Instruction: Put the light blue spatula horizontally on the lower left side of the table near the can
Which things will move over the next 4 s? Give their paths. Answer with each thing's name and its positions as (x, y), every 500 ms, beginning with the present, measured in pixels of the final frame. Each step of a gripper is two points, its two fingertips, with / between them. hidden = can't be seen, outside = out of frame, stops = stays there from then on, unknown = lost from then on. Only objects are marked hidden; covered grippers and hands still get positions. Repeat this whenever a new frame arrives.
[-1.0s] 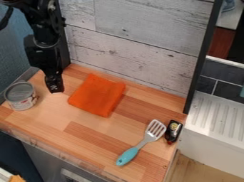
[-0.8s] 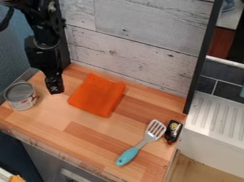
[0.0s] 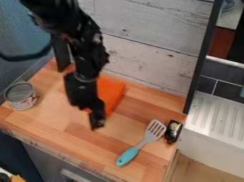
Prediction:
spatula with light blue handle: (142, 143) (142, 143) (142, 143) (134, 142) (119, 137) (95, 126) (70, 115) (61, 126) (60, 126)
black robot gripper: (95, 130)/(81, 109) (120, 154)/(102, 137) (132, 167)/(113, 150) (122, 164)/(109, 153) (104, 155)/(98, 147) (76, 137)/(75, 129) (47, 119)/(52, 110) (41, 126)/(46, 117) (41, 126)/(51, 111)

